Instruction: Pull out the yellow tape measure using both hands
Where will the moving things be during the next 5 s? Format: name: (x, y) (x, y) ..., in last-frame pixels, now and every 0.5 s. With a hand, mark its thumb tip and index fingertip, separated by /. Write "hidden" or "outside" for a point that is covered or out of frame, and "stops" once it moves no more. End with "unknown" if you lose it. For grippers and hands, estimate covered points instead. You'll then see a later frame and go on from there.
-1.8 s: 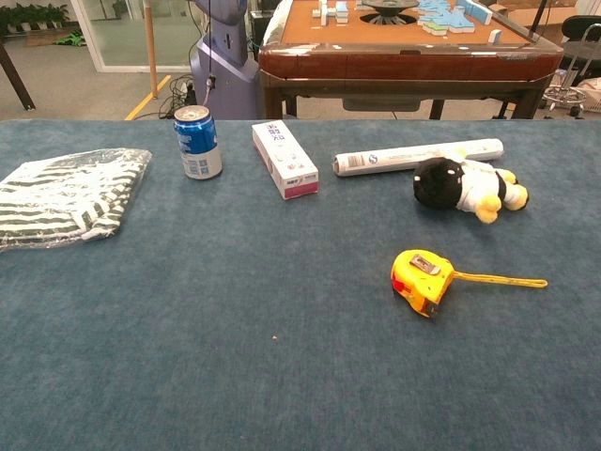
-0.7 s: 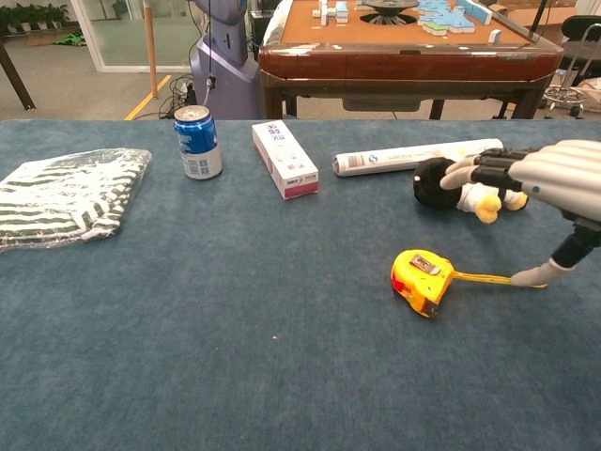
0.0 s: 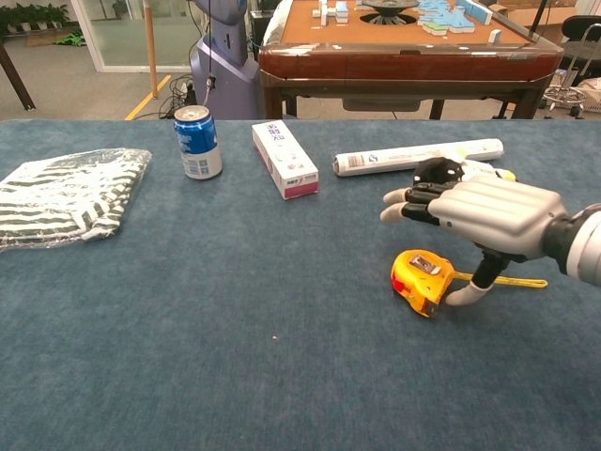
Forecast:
yellow tape measure: (422, 280) (401, 270) (401, 270) (401, 270) (401, 269) (395, 267) (356, 224) (287, 179) (227, 176) (197, 173) (180, 169)
right robot hand: (448, 301)/(382, 218) (384, 290)/(328, 209) (406, 295)/(356, 219) (415, 297)/(374, 231) (410, 295)/(378, 242) (406, 292)/(377, 244) (365, 250)/(342, 198) (293, 208)/(283, 152) (233, 204)/(230, 148) (202, 202)/(203, 145) (185, 197)/(187, 140)
left robot hand: outside outside outside outside outside outside outside outside (35, 164)/(43, 72) (72, 171)/(78, 83) (96, 169)/(100, 84)

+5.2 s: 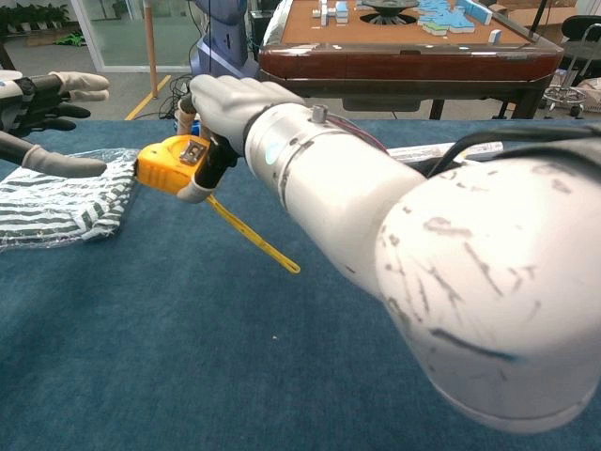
yellow tape measure: (175, 166) (163, 163) (156, 161) (151, 163) (149, 165) (147, 163) (162, 161) (173, 152) (188, 150) (190, 146) (190, 145)
right robot hand: (179, 195)/(182, 138) (168, 193)/(172, 136) (157, 191)/(163, 133) (152, 193)/(159, 135) (150, 192)/(158, 137) (149, 188)/(158, 134) (164, 185)/(171, 133) (175, 176)/(180, 123) (191, 174)/(196, 121) (193, 169)/(198, 117) (192, 167)/(198, 117)
left robot hand: (104, 167)/(107, 84) (116, 166)/(116, 84) (122, 163)/(117, 81) (125, 166)/(119, 83) (116, 167)/(107, 84) (102, 163)/(88, 84) (90, 161)/(76, 83) (72, 161)/(77, 118) (63, 152)/(73, 132) (56, 148)/(67, 139) (56, 144)/(70, 140)

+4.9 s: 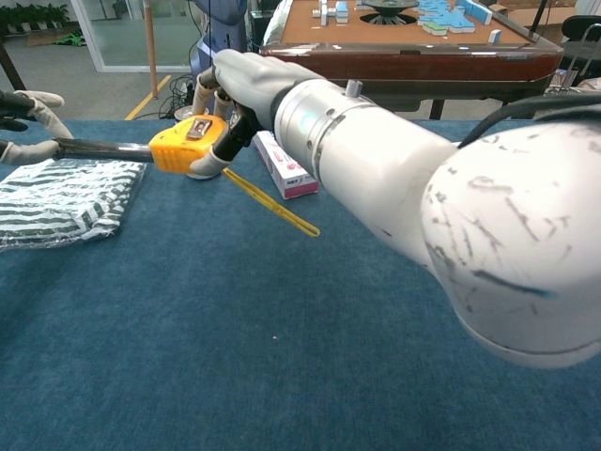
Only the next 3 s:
yellow tape measure: (190, 145) (192, 145) (202, 144) (231, 147) (283, 155) (377, 180) (427, 197)
right robot hand: (192, 167)/(197, 116) (194, 168)/(200, 117) (204, 166)/(208, 116) (235, 169)/(234, 119) (288, 176)/(282, 127) (387, 199)/(371, 151) (439, 218)/(420, 167)
left robot hand: (57, 146)/(70, 140) (51, 140)/(68, 137) (42, 135)/(57, 132) (19, 127)/(36, 125) (0, 133)/(18, 129) (0, 155)/(11, 153) (0, 163)/(0, 158)

